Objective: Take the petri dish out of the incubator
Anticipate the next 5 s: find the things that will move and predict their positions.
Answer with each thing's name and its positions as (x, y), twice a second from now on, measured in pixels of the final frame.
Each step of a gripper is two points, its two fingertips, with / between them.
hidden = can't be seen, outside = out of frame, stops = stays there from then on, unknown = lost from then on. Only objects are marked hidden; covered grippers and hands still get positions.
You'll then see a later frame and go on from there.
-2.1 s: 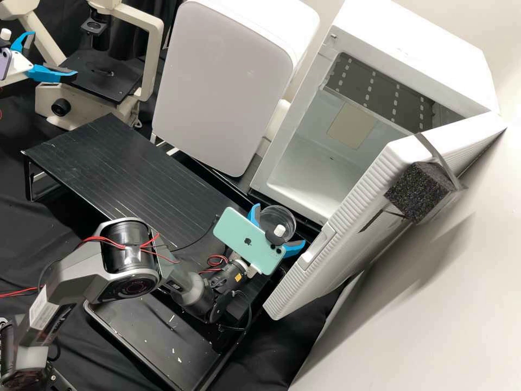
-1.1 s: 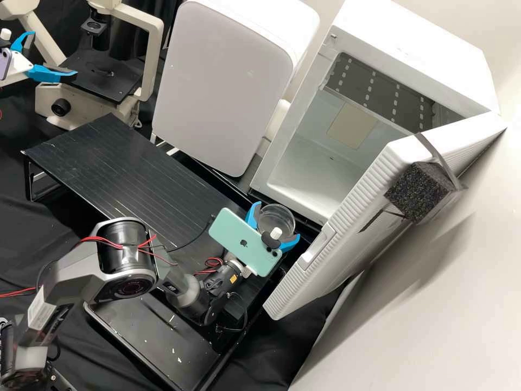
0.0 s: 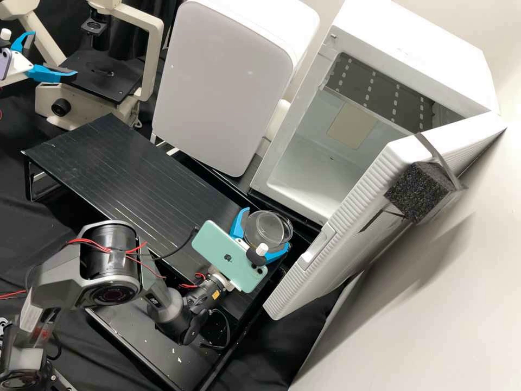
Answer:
clear petri dish: (268, 231) (273, 231) (276, 226) stops
right gripper: (248, 208)/(290, 244) (258, 211)/(297, 245) (261, 206)/(300, 238) (262, 204)/(303, 237) (256, 203)/(304, 243) (248, 207)/(297, 253) (234, 212)/(284, 260) (239, 209)/(289, 256) (245, 214)/(295, 261) (254, 216)/(296, 262) (250, 213)/(298, 254)

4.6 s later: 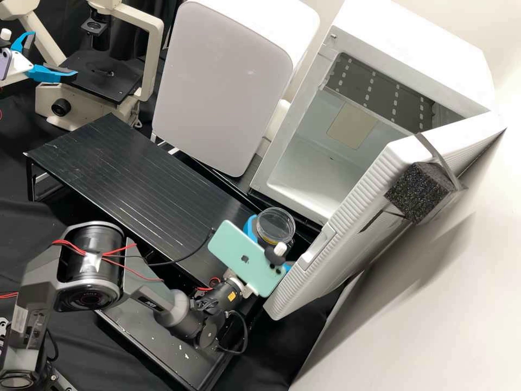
right gripper: (256, 216)/(296, 262) (249, 212)/(298, 252) (246, 209)/(300, 245) (249, 209)/(302, 246) (253, 208)/(306, 246) (257, 206)/(306, 242) (260, 206)/(303, 238) (261, 206)/(302, 234) (257, 211)/(298, 239) (250, 211)/(292, 238) (246, 209)/(289, 235)

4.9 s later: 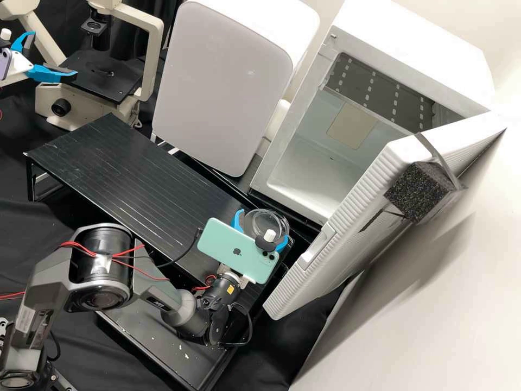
right gripper: (243, 209)/(287, 236) (255, 205)/(298, 231) (254, 202)/(296, 229) (253, 204)/(297, 232) (251, 205)/(299, 236) (247, 205)/(302, 240) (244, 203)/(299, 238) (245, 206)/(299, 241) (247, 207)/(297, 239) (254, 209)/(294, 236) (255, 209)/(293, 235)

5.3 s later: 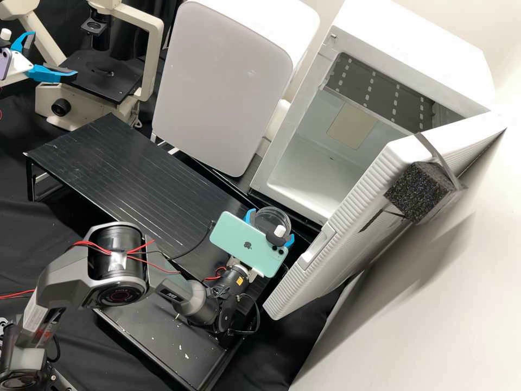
right gripper: (255, 209)/(293, 235) (250, 211)/(289, 236) (244, 208)/(293, 241) (240, 208)/(295, 244) (240, 210)/(295, 248) (245, 208)/(297, 244) (250, 206)/(300, 239) (252, 205)/(301, 238) (249, 205)/(300, 242) (246, 204)/(299, 245) (242, 201)/(293, 245)

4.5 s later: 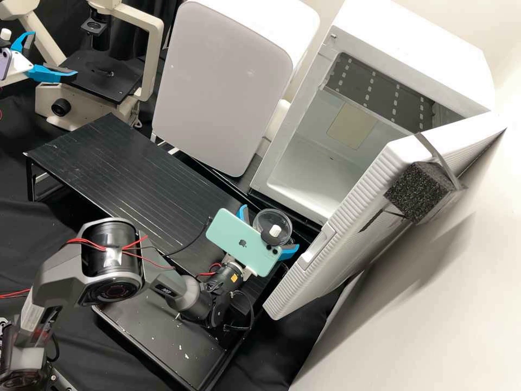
right gripper: (246, 204)/(299, 245) (242, 201)/(293, 245) (243, 204)/(289, 255) (252, 218)/(287, 279) (241, 205)/(281, 262) (230, 191)/(275, 245) (238, 193)/(284, 245) (253, 200)/(297, 252) (258, 201)/(301, 250) (258, 202)/(302, 250) (255, 208)/(304, 254)

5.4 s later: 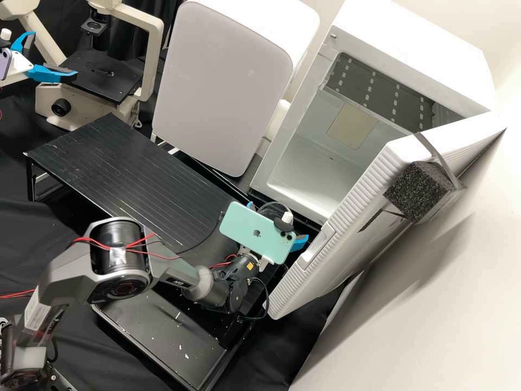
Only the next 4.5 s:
clear petri dish: (274, 222) (275, 221) (275, 221) (275, 222) (275, 226) (274, 230) (277, 229) (281, 227) (285, 225) (286, 224)
right gripper: (251, 202)/(309, 235) (252, 202)/(309, 235) (254, 202)/(305, 232) (256, 203)/(301, 229) (256, 207)/(299, 234) (257, 214)/(298, 242) (260, 215)/(300, 243) (264, 210)/(304, 239) (269, 205)/(308, 234) (269, 204)/(308, 232)

